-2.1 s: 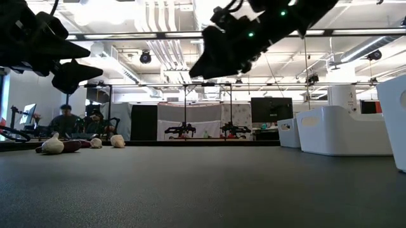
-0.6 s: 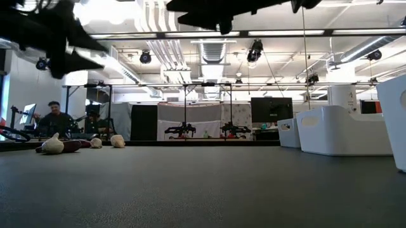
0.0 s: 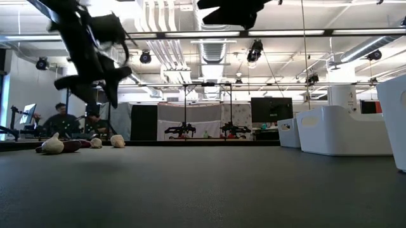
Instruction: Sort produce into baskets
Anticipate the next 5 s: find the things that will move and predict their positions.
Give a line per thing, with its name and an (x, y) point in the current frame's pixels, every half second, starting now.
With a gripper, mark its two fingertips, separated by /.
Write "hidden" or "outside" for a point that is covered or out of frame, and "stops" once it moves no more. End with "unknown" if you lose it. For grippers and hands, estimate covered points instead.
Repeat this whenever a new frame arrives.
beige garlic bulb: (118, 141) (118, 141) (126, 141) (153, 136) (180, 140) (178, 145) (171, 145) stops
white garlic bulb: (53, 145) (53, 145) (53, 145) (53, 145) (53, 145) (53, 145) (53, 145) (53, 145) (55, 145) (66, 144) (133, 136)
left gripper: (96, 106)/(116, 108) (100, 136)/(122, 136) (117, 140)/(135, 140) (147, 134)/(164, 138) (179, 137)/(196, 141) (170, 135)/(187, 136) (116, 122)/(133, 125) (52, 125)/(71, 132) (42, 143)/(62, 151) (60, 145)/(76, 151) (127, 137)/(142, 140)
right gripper: (197, 5)/(203, 21) (204, 12)/(207, 15) (203, 5)/(205, 16) (218, 3)/(218, 17) (232, 7)/(231, 20) (234, 9)/(233, 22) (234, 9)/(232, 21) (233, 7)/(231, 19) (231, 5)/(230, 17) stops

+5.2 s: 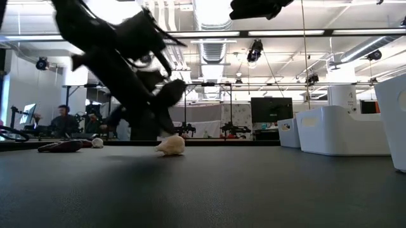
white garlic bulb: (165, 132) (180, 143) (182, 145) (183, 145) (185, 144) (193, 139) hidden hidden hidden hidden hidden
left gripper: (159, 133)/(174, 134) (169, 142)/(188, 146) (160, 107)/(177, 101) (133, 75)/(140, 60) (138, 61)/(146, 45) (144, 40)/(146, 18) (162, 34)/(165, 20) (172, 55)/(181, 49) (171, 102)/(182, 100) (150, 123)/(160, 121) (155, 139)/(164, 136)
right gripper: (230, 5)/(229, 16) (230, 11)/(231, 21) (208, 30)/(213, 36) (183, 113)/(188, 116) (180, 143)/(187, 144) (185, 145)/(191, 143) (264, 75)/(270, 75) (330, 97)/(336, 100) (334, 111)/(348, 113) (320, 112)/(330, 113) (283, 84)/(294, 86)

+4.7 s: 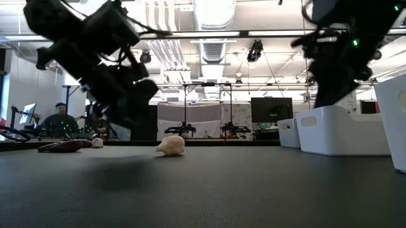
beige garlic bulb: (171, 146) (185, 145) (207, 145) (211, 144) (214, 145) (283, 78) (342, 87) (355, 111) hidden hidden hidden
left gripper: (140, 128)/(149, 127) (169, 144)/(177, 143) (180, 149)/(187, 149) (156, 140)/(163, 140) (137, 139)/(146, 138) (143, 128)/(152, 127) (164, 128)/(172, 128) (174, 133)/(183, 132) (163, 123)/(174, 122) (126, 115)/(137, 114) (104, 135)/(118, 137)
right gripper: (313, 111)/(320, 112) (263, 89)/(271, 92) (219, 111)/(226, 112) (189, 142)/(205, 138) (195, 151)/(212, 145) (262, 86)/(279, 81) (324, 96)/(340, 90) (347, 117)/(358, 113) (333, 109)/(342, 107) (295, 72)/(307, 77) (287, 60)/(301, 64)

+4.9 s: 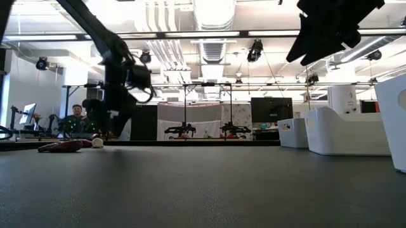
small white garlic bulb: (96, 143) (101, 141) (105, 139) (109, 137) (151, 136) (187, 140) (202, 148) (202, 148) hidden hidden hidden
left gripper: (104, 135)/(118, 137) (105, 136)/(116, 138) (106, 138)/(114, 140) (107, 139)/(112, 141) (147, 139)/(148, 142) (182, 144)/(183, 147) (185, 148)/(187, 151) (166, 99)/(168, 101) (163, 86)/(164, 83) (164, 82)/(165, 73) (165, 79)/(164, 67)
right gripper: (287, 60)/(301, 64) (287, 60)/(301, 64) (286, 60)/(300, 64) (286, 60)/(300, 64) (266, 60)/(279, 64) (244, 65)/(257, 67) (239, 73)/(250, 74) (214, 104)/(219, 107) (204, 119)/(209, 121) (199, 130)/(205, 130) (212, 120)/(220, 120)

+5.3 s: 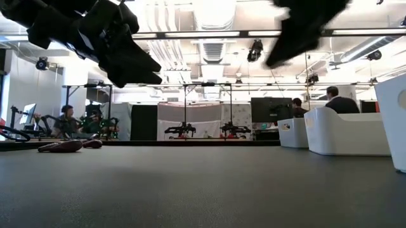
left gripper: (162, 81)/(161, 68) (162, 82)/(162, 69) (166, 75)/(165, 62) (109, 69)/(111, 66) (75, 66)/(78, 68) outside outside outside outside outside outside
right gripper: (265, 65)/(272, 66) (335, 106)/(341, 106) (341, 118)/(346, 114) (320, 94)/(326, 93) (296, 63)/(302, 69) (280, 39)/(286, 51) (279, 41)/(285, 52) (279, 41)/(285, 52) (279, 41)/(285, 52) (255, 64)/(261, 74) (225, 94)/(230, 101)

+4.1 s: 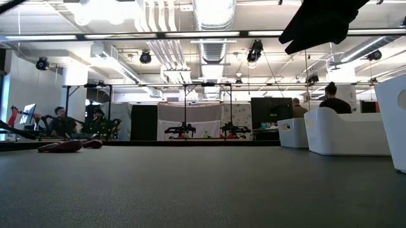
large white garlic bulb: hidden hidden hidden (163, 137) (167, 137) (170, 138) (174, 138) (216, 82) (326, 105) hidden hidden
left gripper: outside outside outside (160, 143)/(171, 148) (162, 142)/(171, 147) (163, 141)/(172, 146) (165, 140)/(173, 144) (139, 82)/(145, 81) outside outside outside
right gripper: (279, 41)/(285, 52) (249, 70)/(254, 79) (219, 100)/(223, 107) (188, 130)/(192, 134) (185, 139)/(193, 140) (182, 148)/(193, 147) (178, 158)/(193, 153) (227, 96)/(238, 92) (337, 116)/(346, 112) (349, 113)/(355, 111) (306, 69)/(316, 69)

